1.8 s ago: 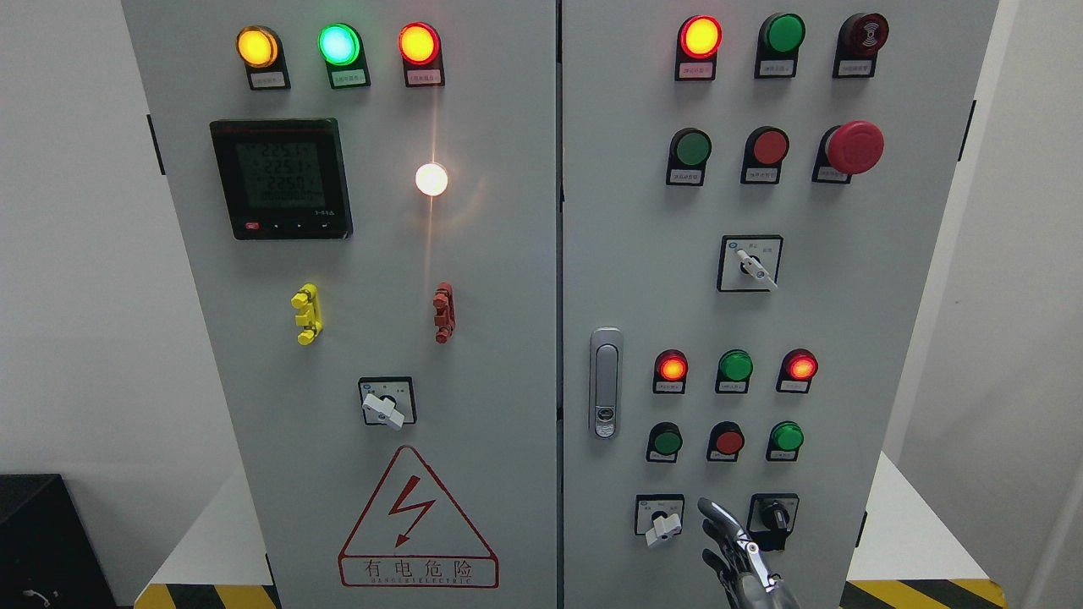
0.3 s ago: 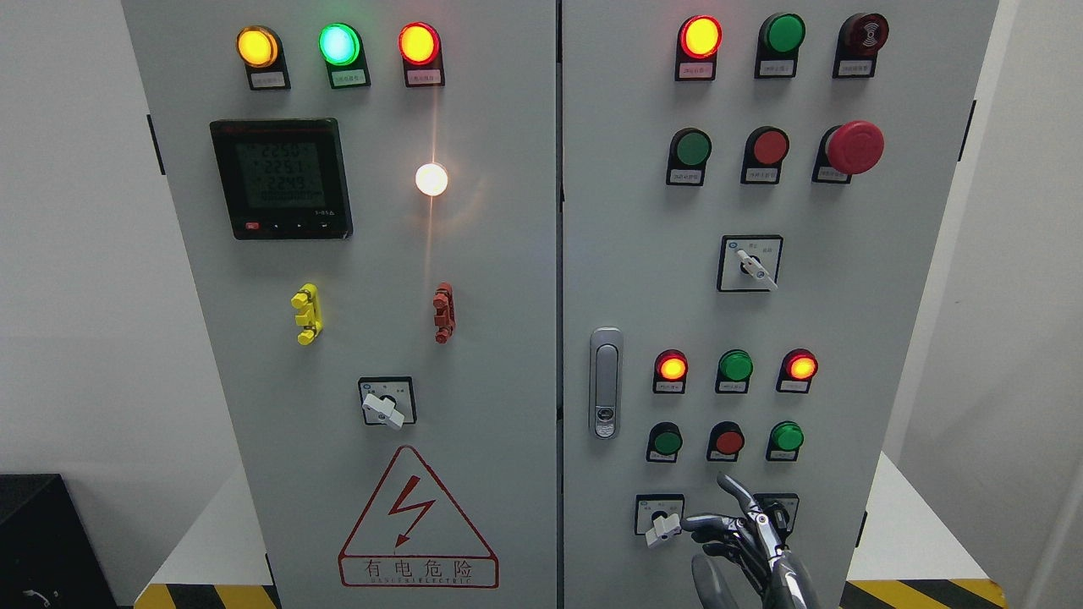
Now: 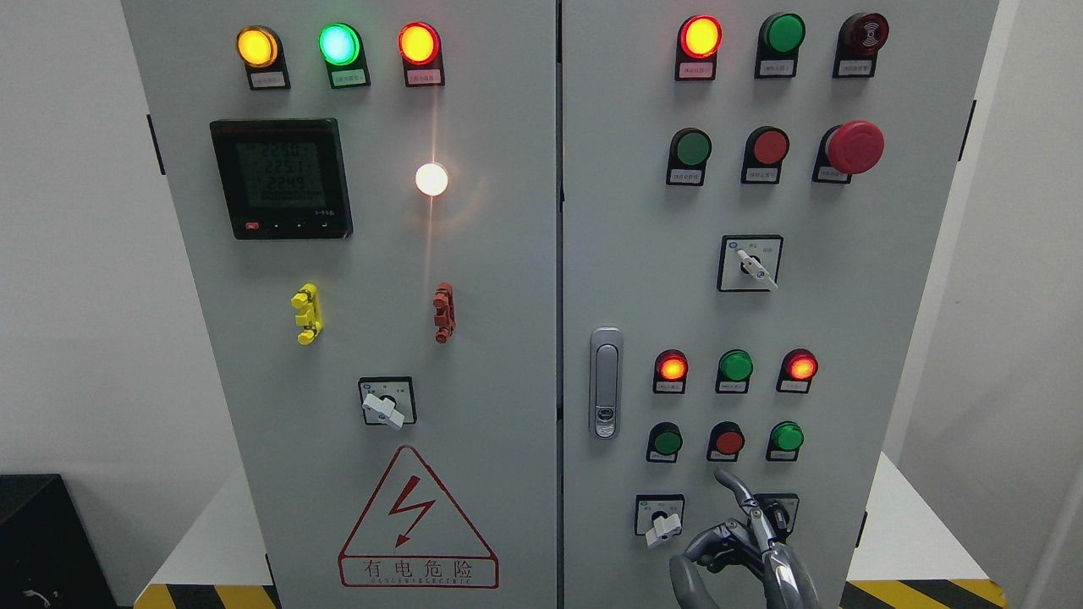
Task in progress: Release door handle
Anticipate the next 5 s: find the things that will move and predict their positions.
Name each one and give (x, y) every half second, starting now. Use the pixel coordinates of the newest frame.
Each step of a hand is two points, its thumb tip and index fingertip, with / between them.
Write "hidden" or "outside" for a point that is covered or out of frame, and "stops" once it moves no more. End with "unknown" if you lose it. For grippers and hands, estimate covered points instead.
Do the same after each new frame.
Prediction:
grey five-fingered robot hand: (675, 560)/(717, 472) (636, 555)/(684, 450) (611, 553)/(658, 445) (595, 548)/(638, 439) (580, 542)/(617, 432) (573, 534)/(608, 424) (571, 523)/(605, 415) stops

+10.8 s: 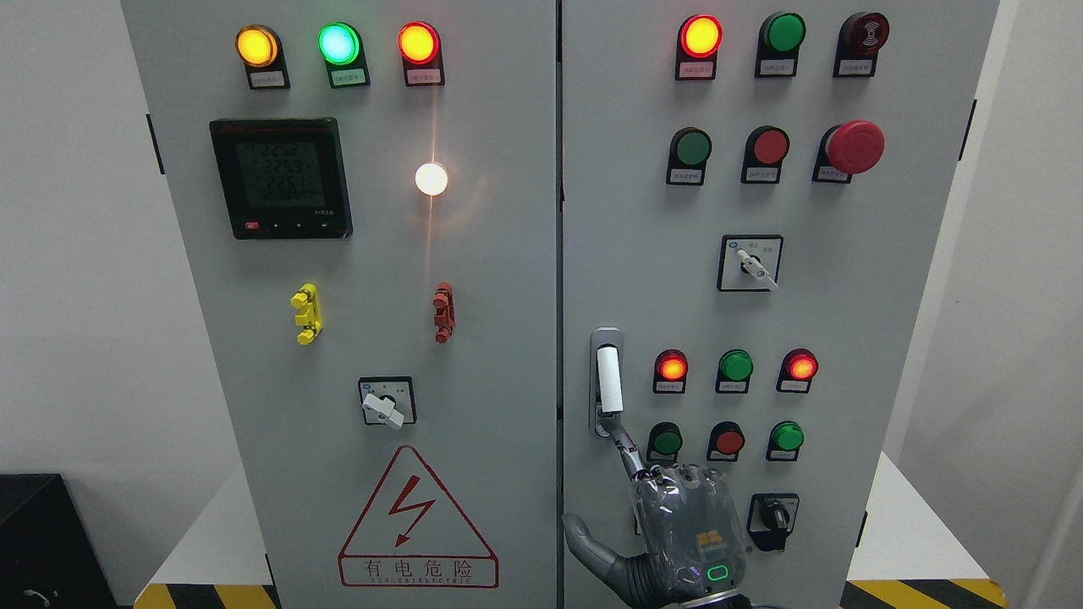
grey five-fingered robot hand: (569, 518)/(604, 418) (570, 520)/(599, 454) (574, 527)/(607, 476) (579, 528)/(625, 491) (588, 513)/(643, 499) (591, 489)/(652, 491) (585, 463)/(652, 478) (584, 446)/(650, 465) (575, 432)/(641, 452) (571, 420)/(635, 442) (573, 412)/(634, 437)

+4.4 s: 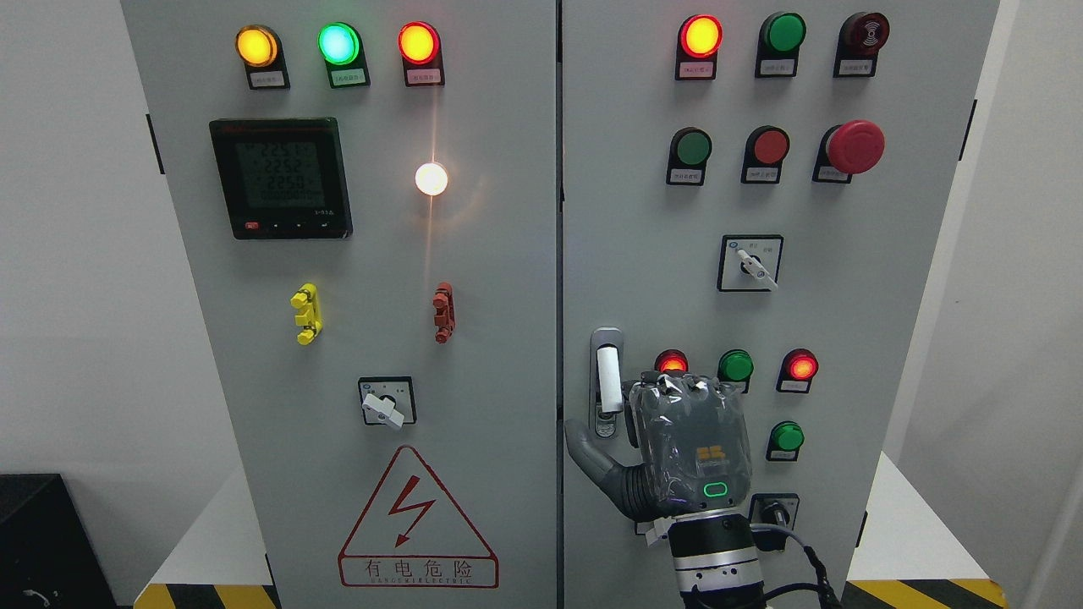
grey five-fingered robot hand: (570, 423)/(635, 443) (573, 413)/(634, 437) (576, 410)/(634, 436) (582, 406)/(638, 435) (587, 404)/(641, 435) (591, 404)/(643, 435) (591, 403)/(644, 435) (592, 402)/(645, 435) (595, 401)/(647, 435) stops

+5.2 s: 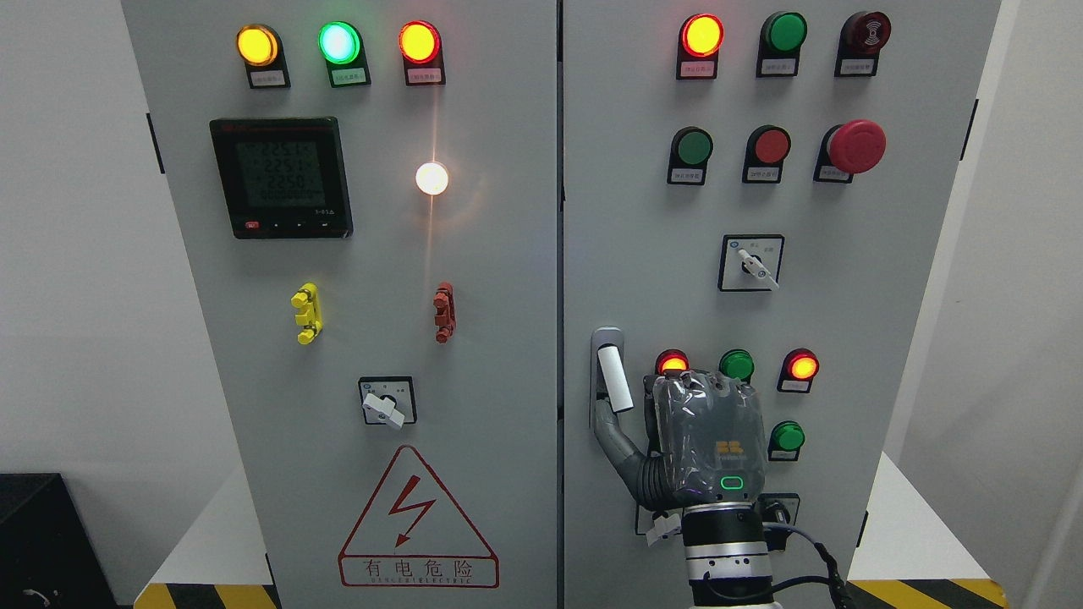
grey five-fingered robot hand: (602, 399)/(652, 440) (606, 399)/(657, 440) (611, 399)/(662, 440) (616, 399)/(667, 436) (618, 398)/(669, 436) (621, 396)/(670, 435) (622, 395)/(670, 434) stops

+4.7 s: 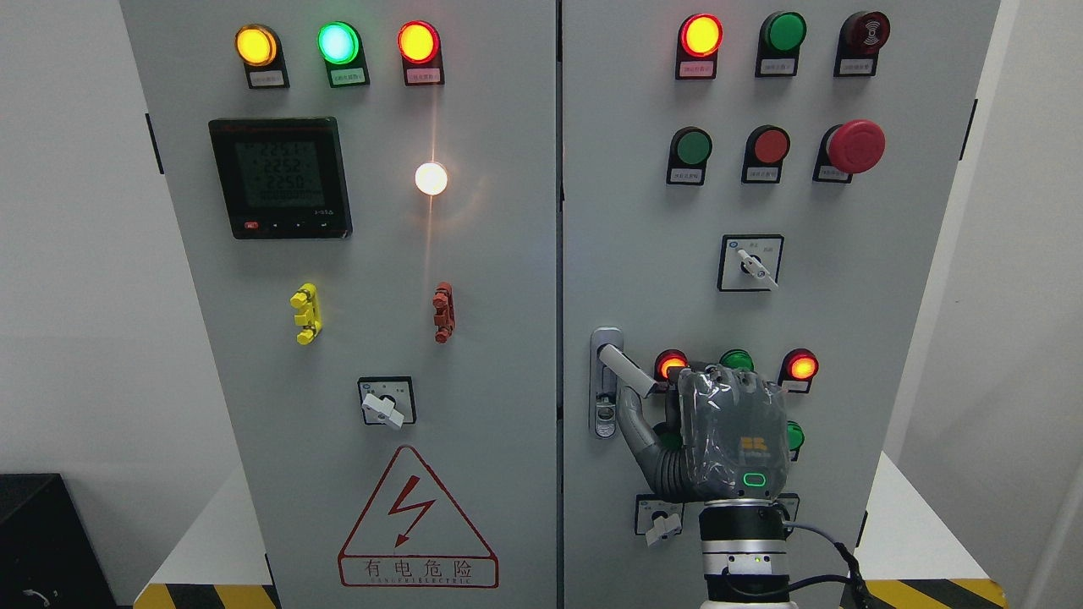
grey five-fingered robot hand: (628, 391)/(674, 430) (629, 390)/(675, 429) (631, 389)/(677, 428) (634, 387)/(680, 427) (637, 385)/(684, 426) (639, 384)/(687, 424) (645, 382)/(693, 423) stops

